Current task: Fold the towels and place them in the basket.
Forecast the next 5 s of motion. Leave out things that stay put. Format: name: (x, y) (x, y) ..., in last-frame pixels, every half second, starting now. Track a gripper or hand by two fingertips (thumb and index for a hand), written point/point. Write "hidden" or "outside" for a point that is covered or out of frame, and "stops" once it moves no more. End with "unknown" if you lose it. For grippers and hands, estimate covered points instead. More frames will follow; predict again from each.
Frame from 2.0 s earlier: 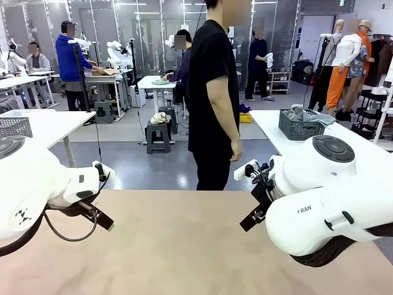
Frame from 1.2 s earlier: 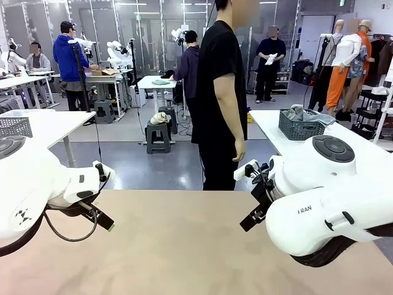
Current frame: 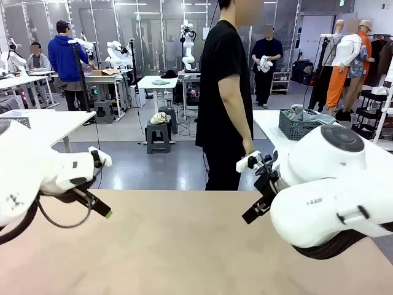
gray plastic basket: (302, 125) (302, 125) (302, 125) (302, 125) (302, 125) (302, 125) (302, 125) (302, 125) (301, 125) (299, 125) (298, 106)
blue-gray towel: (305, 117) hidden (305, 117) (305, 117) (305, 117) (305, 117) (305, 117) (305, 117) (305, 117) (304, 116) (304, 96)
light gray towel: (318, 119) hidden hidden (318, 119) (318, 119) (318, 119) (318, 119) (318, 119) (318, 119) (317, 119) (313, 95)
hand on the left: (253, 155)/(247, 159) (249, 156)/(241, 160) (250, 156)/(242, 159) (251, 155)/(243, 158) (254, 154)/(246, 157) (259, 159)/(250, 161) (267, 162)/(258, 165) (278, 147)/(271, 149) (308, 128)/(305, 135) (308, 122)/(308, 128) (305, 98)/(304, 107)
hand on the right: outside outside outside outside outside outside outside outside (280, 109)/(283, 112) (287, 108)/(292, 110) outside
robot's left gripper: (108, 211)/(88, 197) (78, 165)/(61, 151) (38, 120)/(25, 102) (19, 114)/(8, 95) (19, 115)/(8, 96) outside outside outside outside outside outside
robot's right gripper: (268, 202)/(247, 217) (290, 158)/(268, 174) (308, 117)/(286, 136) (322, 97)/(298, 115) (322, 97)/(298, 115) (375, 59)/(360, 72) outside outside outside outside outside

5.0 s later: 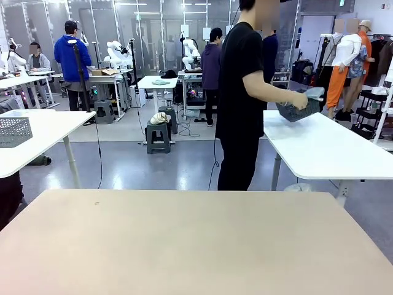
gray plastic basket: (298, 106) (309, 82) (312, 68) (303, 92) (306, 116) (337, 139) (362, 147) (365, 148) stops
green towel with loop: hidden (294, 101) (290, 114) (290, 114) (290, 114) (290, 114) (290, 114) (290, 114) (290, 114) (290, 114) (293, 93)
blue-gray towel: (304, 96) (281, 112) (278, 115) stops
green towel: hidden (300, 88) (305, 115) (308, 117) (309, 118) hidden (309, 118) stops
light gray towel: (313, 95) (275, 117) stops
hand on the left: (305, 98)/(304, 107) (314, 77)/(319, 82) (315, 63)/(320, 68) (303, 83)/(307, 88) (308, 106)/(312, 112) (303, 138)/(304, 143) (264, 159)/(258, 164) (254, 162)/(248, 167) (262, 155)/(255, 160) (270, 144)/(264, 148) (285, 115)/(283, 121)
hand on the right: outside (288, 75)/(293, 76) (291, 65)/(297, 69) outside outside (313, 120)/(322, 121) (318, 129)/(329, 127) (293, 125)/(300, 122) (281, 114)/(286, 111) (284, 108)/(289, 104) (286, 83)/(293, 79)

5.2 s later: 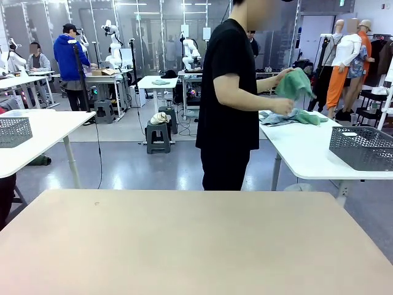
green towel with loop: (295, 85) (243, 117) (194, 140) (178, 171) (176, 208) (174, 242) (174, 255) (173, 250) stops
hand on the left: (292, 103)/(291, 111) (245, 99)/(248, 107) (193, 109)/(195, 115) (161, 127)/(163, 133) (140, 151)/(140, 158) (128, 180)/(126, 188) (140, 208)/(139, 215) (142, 194)/(142, 202) (152, 178)/(154, 185) (160, 184)/(157, 190) (183, 178)/(181, 184)
hand on the right: (287, 73)/(294, 69) (246, 98)/(248, 101) (205, 113)/(203, 119) (200, 131)/(197, 137) (216, 152)/(212, 159) (227, 179)/(223, 187) (222, 208)/(220, 216) (226, 196)/(227, 204) (241, 173)/(247, 179) (235, 169)/(237, 175) (235, 169)/(235, 176)

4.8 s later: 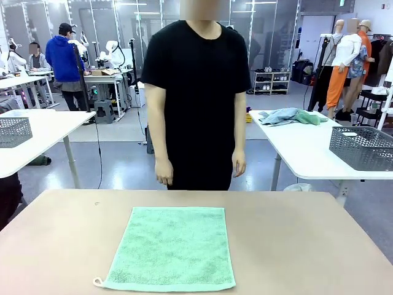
blue-gray towel: (281, 116) hidden hidden hidden hidden hidden hidden (265, 101) (268, 107) (265, 124) (297, 100)
hand on the left: (171, 179)/(170, 185) (202, 176)/(197, 182) (232, 173)/(225, 178) (256, 171)/(247, 176) outside outside outside (272, 87)/(275, 94) (280, 95)/(280, 104) (282, 111)/(279, 119) (319, 73)/(322, 80)
hand on the right: (235, 169)/(235, 176) outside outside outside outside outside outside (266, 79)/(271, 79) (273, 81)/(279, 80) (269, 96)/(274, 97) (295, 69)/(300, 69)
robot's left gripper: outside outside (4, 148)/(17, 122) (54, 201)/(67, 167) (65, 217)/(80, 182) (66, 215)/(81, 181) (89, 241)/(103, 208) (104, 271)/(117, 238) (107, 283)/(118, 251) (109, 289)/(121, 257) outside/(118, 266)
robot's right gripper: outside outside (321, 133)/(313, 160) (265, 192)/(263, 228) (256, 212)/(257, 249) (256, 211)/(257, 248) (240, 227)/(241, 261) (231, 250)/(231, 283) (228, 260)/(232, 293) (226, 272)/outside (225, 273)/outside

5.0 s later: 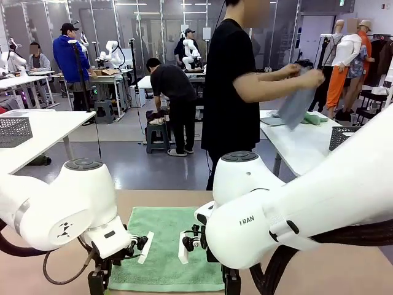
blue-gray towel: (297, 100) (301, 124) (287, 133) (288, 132) (289, 135) (291, 131) (289, 129) (290, 132) (290, 135) (290, 135) (286, 135)
hand on the left: (319, 73)/(322, 80) (301, 116)/(299, 123) (286, 128)/(284, 135) (311, 124)/(309, 130) (304, 136)/(308, 142) (286, 134)/(285, 140) (280, 131)/(280, 137) (274, 138)/(273, 145) (275, 143)/(272, 149) (290, 137)/(286, 144) (289, 134)/(288, 140)
hand on the right: (295, 69)/(300, 69) outside outside outside outside (277, 119)/(284, 121) (277, 116)/(288, 117) (283, 125)/(294, 127) (287, 130)/(296, 134) (279, 126)/(284, 128) (275, 126)/(280, 128)
robot's left gripper: outside/(118, 266) outside/(118, 269) outside/(118, 268) outside/(117, 266) outside/(117, 268) (109, 286)/(114, 276) (111, 280)/(113, 277) (111, 279)/(112, 276) (112, 278)/(112, 276) (112, 278)/(112, 276) (109, 270)/(110, 268)
robot's right gripper: (225, 273)/outside (224, 271)/outside (224, 272)/outside (224, 270)/outside (224, 271)/outside (223, 279)/(224, 288) (223, 279)/(223, 282) (224, 279)/(224, 281) (225, 279)/(226, 280) (225, 279)/(225, 280) (224, 269)/(224, 270)

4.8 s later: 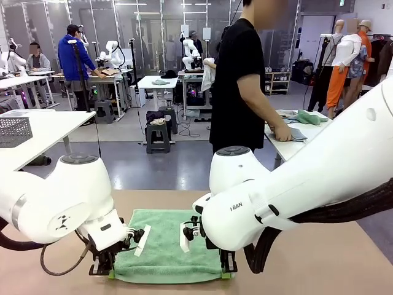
green towel with loop: (173, 247) (171, 241) (172, 237) (173, 234) (174, 231) (175, 228) stops
blue-gray towel: (289, 135) (283, 135) hidden (317, 159) stops
hand on the left: (290, 135)/(287, 141) (289, 133)/(291, 139) outside (318, 162)/(316, 168) (299, 164)/(296, 170) (263, 170)/(258, 176) (262, 169)/(253, 173) outside outside outside outside
hand on the right: (272, 128)/(276, 130) (279, 122)/(284, 125) outside outside outside outside outside outside outside outside outside
robot's left gripper: (111, 276)/(112, 274) (107, 262)/(108, 260) (107, 252)/(109, 250) (122, 233)/(123, 231) (134, 213)/(134, 212) (136, 210)/(137, 209) (131, 209)/(132, 208) (128, 210)/(129, 206) (135, 204)/(136, 193) (128, 204)/(129, 191) (92, 200)/(103, 188)
robot's right gripper: (225, 276)/(225, 277) (223, 259)/(223, 261) (222, 253)/(222, 254) (214, 234)/(215, 235) (215, 216)/(215, 217) (218, 211)/(218, 211) (215, 208)/(215, 209) (215, 204)/(216, 208) (210, 194)/(211, 204) (216, 193)/(217, 206) (244, 205)/(238, 214)

